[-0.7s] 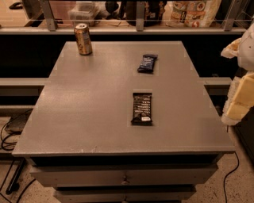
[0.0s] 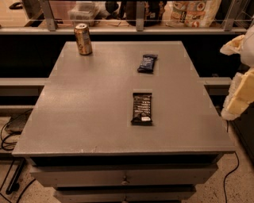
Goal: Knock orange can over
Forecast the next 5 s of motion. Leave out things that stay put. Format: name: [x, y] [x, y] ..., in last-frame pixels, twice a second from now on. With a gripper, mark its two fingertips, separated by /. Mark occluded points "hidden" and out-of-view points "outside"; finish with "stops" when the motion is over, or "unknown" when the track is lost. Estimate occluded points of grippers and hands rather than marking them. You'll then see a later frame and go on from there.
robot gripper: [227, 116]/[222, 50] [210, 100]/[214, 39] [193, 83]/[205, 29] [176, 80]/[190, 27] [160, 76]/[175, 26] [141, 71]/[159, 26] [130, 67]/[151, 26] [124, 64]/[146, 26] [112, 61]/[136, 26] [101, 57]/[125, 26] [92, 55]/[115, 28]

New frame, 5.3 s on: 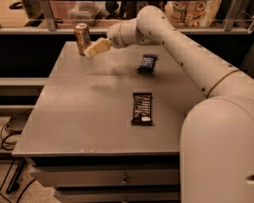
orange can: [83, 39] [83, 39] [83, 39] [83, 39] [83, 39] [83, 39] [82, 40] [83, 39] [87, 35] [95, 36] [101, 44]
robot gripper: [86, 54]/[109, 29] [80, 53]/[102, 29] [75, 52]/[96, 30] [72, 49]/[92, 31] [68, 46]/[87, 31] [69, 43]/[82, 31] [71, 41]/[78, 31] [73, 39]/[76, 30] [77, 37]/[79, 29] [85, 41]/[87, 31] [92, 50]/[93, 38]

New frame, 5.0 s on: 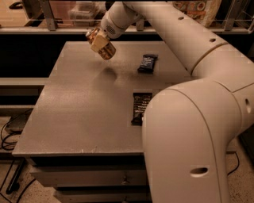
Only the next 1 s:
orange can: [101, 44] [101, 52] [87, 61]
robot gripper: [92, 50]/[93, 38] [98, 61]/[99, 46] [98, 71]/[100, 49]

